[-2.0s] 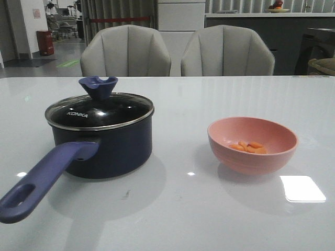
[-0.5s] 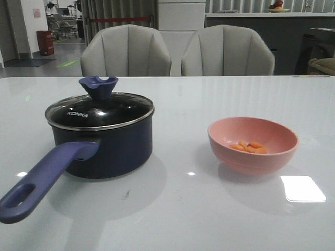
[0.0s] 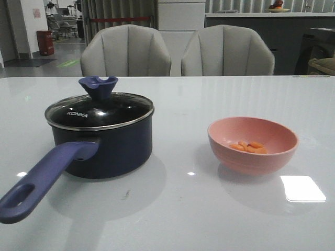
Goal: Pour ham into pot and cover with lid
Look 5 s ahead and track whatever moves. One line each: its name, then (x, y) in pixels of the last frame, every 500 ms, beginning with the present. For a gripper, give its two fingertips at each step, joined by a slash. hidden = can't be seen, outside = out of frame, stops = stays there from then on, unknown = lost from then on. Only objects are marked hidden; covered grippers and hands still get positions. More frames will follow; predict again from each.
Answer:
glass lid with blue knob: (99, 108) (99, 108) (99, 108) (99, 108) (99, 108) (99, 108) (97, 104) (86, 83) (74, 62) (0, 65) (0, 133)
left gripper: outside outside outside (27, 34)/(68, 36) (72, 66)/(125, 69) (78, 86)/(128, 89) (78, 87)/(122, 89) (67, 65)/(110, 67) (57, 43)/(98, 44) (0, 34)/(15, 32) outside

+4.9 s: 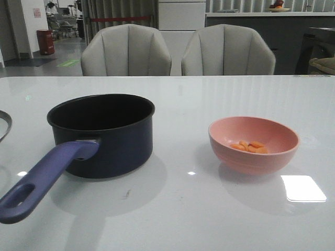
glass lid with blue knob: (0, 128) (0, 158) (0, 163) stops
right gripper: outside outside outside outside outside outside outside outside outside (285, 106)/(322, 104) (279, 133)/(310, 131)

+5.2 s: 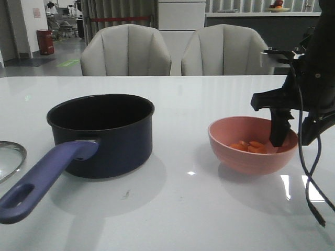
pink bowl: (253, 145) (243, 125) (186, 78) (103, 30) (83, 40) (84, 62) (95, 46) (127, 31) (234, 70) (276, 127) (278, 135)
orange ham slices: (249, 149) (240, 129) (184, 89) (102, 53) (89, 70) (99, 107) hidden hidden hidden hidden hidden
right gripper: (276, 145)/(304, 144) (268, 127)/(283, 125) (212, 80)/(228, 76) (129, 33)/(146, 30) (97, 53)/(108, 56) (104, 90)/(113, 88) (103, 67)/(113, 68) (152, 28)/(168, 26) (255, 68)/(274, 66) (297, 127)/(314, 125) outside

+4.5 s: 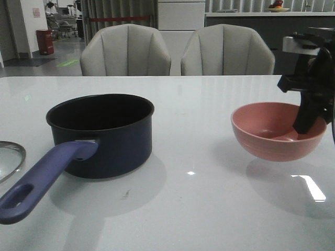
pink bowl: (278, 131) (278, 135) (277, 139) (276, 143) stops

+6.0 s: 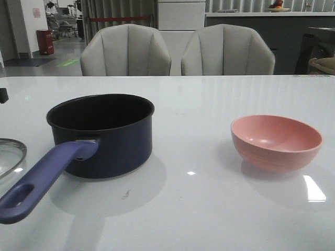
glass lid with blue knob: (0, 161) (18, 111) (37, 61) (96, 89) (96, 97) (101, 103) (101, 105) stops
left gripper: outside outside (10, 46)/(54, 43) (75, 74)/(115, 76) (76, 81)/(115, 87) (82, 88)/(121, 93) (80, 88)/(123, 93) (74, 70)/(122, 76) outside outside outside

